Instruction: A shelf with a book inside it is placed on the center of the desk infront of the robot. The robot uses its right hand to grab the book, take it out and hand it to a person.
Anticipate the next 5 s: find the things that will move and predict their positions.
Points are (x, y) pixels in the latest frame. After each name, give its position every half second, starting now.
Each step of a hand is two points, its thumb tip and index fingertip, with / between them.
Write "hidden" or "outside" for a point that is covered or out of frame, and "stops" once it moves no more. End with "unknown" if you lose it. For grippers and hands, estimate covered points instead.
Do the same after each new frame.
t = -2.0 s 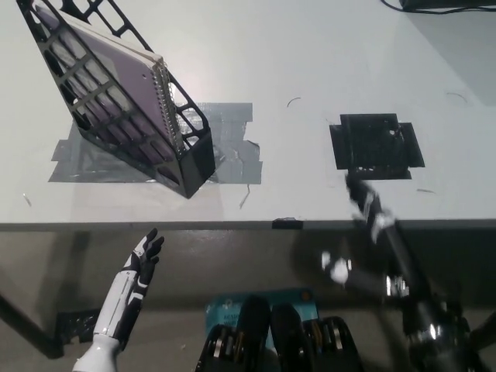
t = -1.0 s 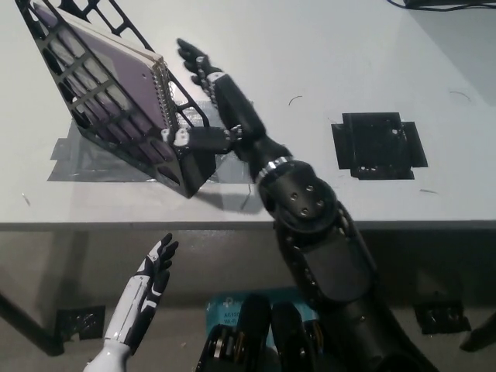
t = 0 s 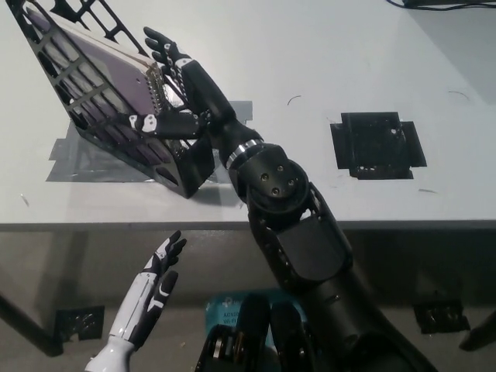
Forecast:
purple spiral notebook: (112, 95) (112, 94) (114, 94) (114, 94) (114, 94) (114, 94) (114, 94) (111, 98) (120, 89) (131, 81) (148, 66)
left robot hand: (174, 272)/(179, 231) (178, 269)/(182, 227) (180, 268)/(184, 226) (182, 268)/(186, 226) (183, 266)/(188, 224) (185, 265)/(191, 223) (188, 263)/(193, 222) (188, 260)/(194, 218) (189, 255)/(195, 213) (191, 254)/(197, 212) (193, 256)/(199, 215)
right robot hand: (116, 119)/(144, 29) (107, 111)/(136, 14) (104, 86)/(144, 0) (111, 92)/(150, 8) (117, 116)/(148, 24) (115, 122)/(144, 30) (113, 124)/(139, 36) (128, 116)/(146, 60) (140, 101)/(164, 66) (151, 91)/(181, 61) (186, 60)/(220, 42)

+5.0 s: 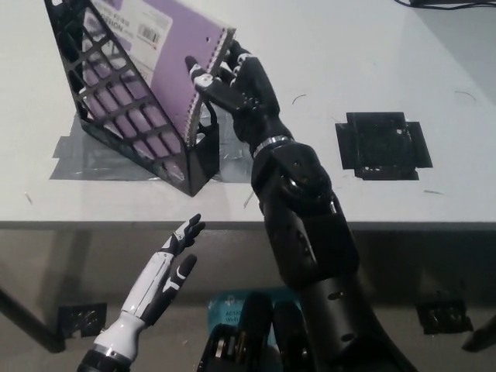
purple spiral notebook: (150, 64) (167, 35) (196, 4) (293, 2) (329, 41) (303, 74) (281, 81) (278, 81) hidden hidden hidden
left robot hand: (193, 256)/(199, 215) (196, 253)/(201, 211) (199, 251)/(205, 208) (199, 255)/(204, 213) (198, 262)/(202, 220) (197, 265)/(201, 223) (197, 264)/(201, 222) (197, 263)/(202, 221) (197, 262)/(202, 220) (194, 272)/(199, 232) (188, 285)/(193, 246)
right robot hand: (189, 58)/(223, 41) (224, 4)/(248, 3) outside (426, 0)/(446, 0) (411, 0)/(433, 0) (377, 37)/(394, 36) (353, 83)/(366, 67) (376, 106)/(386, 62) (437, 119)/(443, 33) (393, 240)/(403, 149) (333, 320)/(357, 233)
human hand: outside outside outside outside outside outside (337, 9)/(327, 23) (323, 8)/(311, 22) outside outside outside

